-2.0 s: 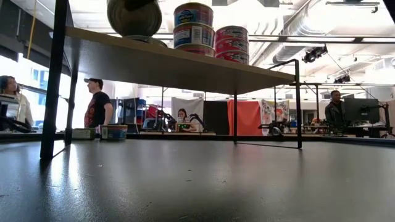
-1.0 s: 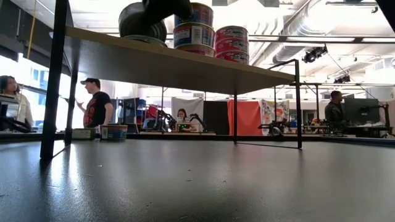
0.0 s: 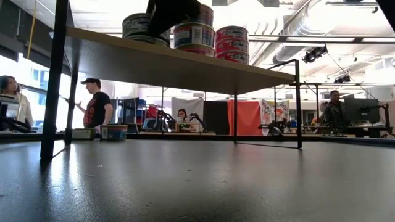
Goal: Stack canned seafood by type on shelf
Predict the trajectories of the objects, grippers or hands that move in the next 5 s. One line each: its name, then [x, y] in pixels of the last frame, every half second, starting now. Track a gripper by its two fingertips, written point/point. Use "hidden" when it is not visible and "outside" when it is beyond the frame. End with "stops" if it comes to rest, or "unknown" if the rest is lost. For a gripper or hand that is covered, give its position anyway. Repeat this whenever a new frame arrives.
green tuna can with gold lid: hidden hidden hidden hidden hidden hidden hidden hidden hidden [63, 158] [213, 156]
right gripper: [149, 35]/[149, 15] [144, 22]/[143, 9] outside outside [278, 40]/[287, 37] outside outside outside outside outside outside

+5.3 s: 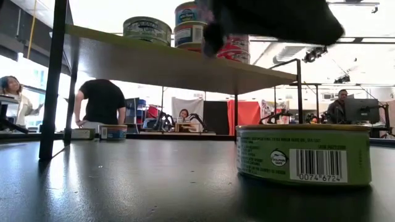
green tuna can with gold lid: [304, 155] [304, 155] [304, 155] [305, 155] [315, 144] [325, 123] [318, 119] [310, 120] [310, 120] [312, 120] [303, 120]
left gripper: [341, 33]/[330, 42] [296, 60]/[284, 65] [287, 97]/[276, 102] [282, 124]/[270, 127] [338, 120]/[315, 129] [321, 146]/[307, 150] [254, 98]/[243, 101] [195, 43]/[184, 46] outside outside outside
right gripper: outside [381, 137]/[394, 136] [365, 138]/[377, 138] [349, 145]/[364, 145] [351, 140]/[366, 140] outside outside outside [290, 23]/[333, 13] [271, 76]/[318, 80] [270, 110]/[318, 105]

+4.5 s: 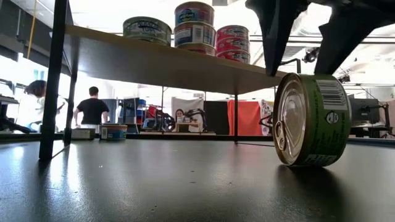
pale green albacore tuna can: [147, 31] [147, 31] [147, 31] [147, 31] [147, 31] [147, 31] [151, 35] [157, 39] stops
green tuna can with gold lid: [312, 120] [303, 120] hidden hidden [107, 1] [122, 12] [127, 22] [135, 23] [107, 12] [104, 12] [126, 22]
right gripper: [271, 76]/[318, 80] [270, 110]/[318, 105] outside outside [99, 0]/[122, 0] [110, 3]/[141, 6] [125, 20]/[146, 16] [131, 22]/[152, 23] [99, 0]/[128, 12] [98, 0]/[123, 29] [137, 0]/[153, 35]

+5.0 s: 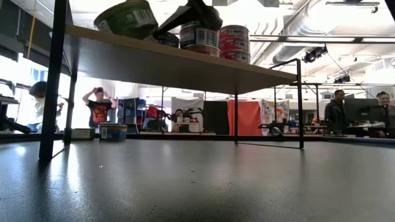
green tuna can with gold lid: [126, 22] [120, 22] [120, 22] [120, 22] [114, 27] [110, 31] stops
left gripper: outside outside outside outside outside outside outside outside [102, 38]/[110, 38] [107, 67]/[114, 67] [116, 116]/[120, 116]
right gripper: [137, 0]/[153, 35] [138, 1]/[163, 27] outside [154, 0]/[162, 0] [139, 12]/[144, 15] [129, 21]/[133, 25] outside outside [243, 16]/[246, 17] [246, 27]/[249, 28] [251, 45]/[254, 47]

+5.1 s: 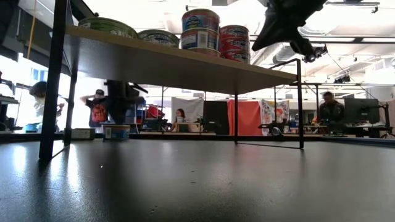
blue tuna can with red stripe: [116, 133] [139, 133] [162, 133] [182, 134] [186, 134] [189, 134] [191, 134] [191, 134] [191, 134] [197, 134] [226, 135]
left gripper: [117, 126]/[122, 126] [139, 126]/[144, 126] [164, 127]/[169, 127] [184, 128]/[188, 128] [173, 91]/[177, 92] [162, 55]/[166, 56] [153, 32]/[156, 33] [145, 29]/[149, 29] [138, 27]/[142, 25] stops
right gripper: [252, 48]/[255, 51] [252, 7]/[254, 9] outside outside outside outside [210, 75]/[215, 76] [204, 99]/[208, 101] [197, 123]/[201, 125] [200, 126]/[205, 127] [227, 127]/[232, 127]

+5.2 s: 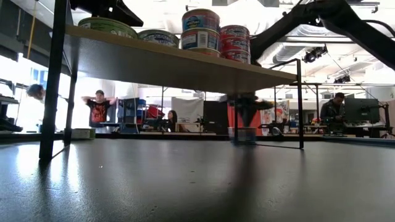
pale green albacore tuna can: [157, 41] [157, 41] [157, 41] [155, 40] [145, 36] [141, 35] [141, 35] [141, 35] hidden [141, 35] [141, 35]
green tuna can with gold lid: [109, 33] [109, 33] [109, 33] [104, 32] [84, 28] [77, 27] [77, 27] [77, 27] [77, 27] hidden hidden
blue tuna can with red stripe: [243, 136] [289, 136] [328, 137] [363, 139] [380, 140] hidden hidden [252, 152] [228, 151] stops
blue Wild Planet can: [201, 21] [201, 21] [201, 21] [199, 19] [193, 12] [191, 9] stops
blue Wild Planet can: [200, 40] [200, 40] [200, 40] [198, 39] [192, 33] [189, 30] stops
blue Wild Planet can: [201, 58] [201, 58] [201, 58] [199, 57] [193, 52] [190, 49] stops
wooden shelf with black legs: [173, 75] [173, 75] [173, 75] [170, 74] [157, 72] [153, 70] stops
left gripper: [139, 26]/[143, 24] [139, 26]/[143, 24] [141, 26]/[144, 24] [109, 23]/[113, 23] [118, 10]/[123, 10] outside outside outside [188, 47]/[180, 58] [179, 92]/[167, 99] [186, 97]/[174, 104]
right gripper: [244, 128]/[249, 128] [291, 128]/[296, 128] [328, 128]/[334, 128] [364, 128]/[372, 128] [390, 126]/[394, 126] outside outside [278, 114]/[299, 114] outside [315, 154]/[327, 157] [290, 133]/[304, 134]

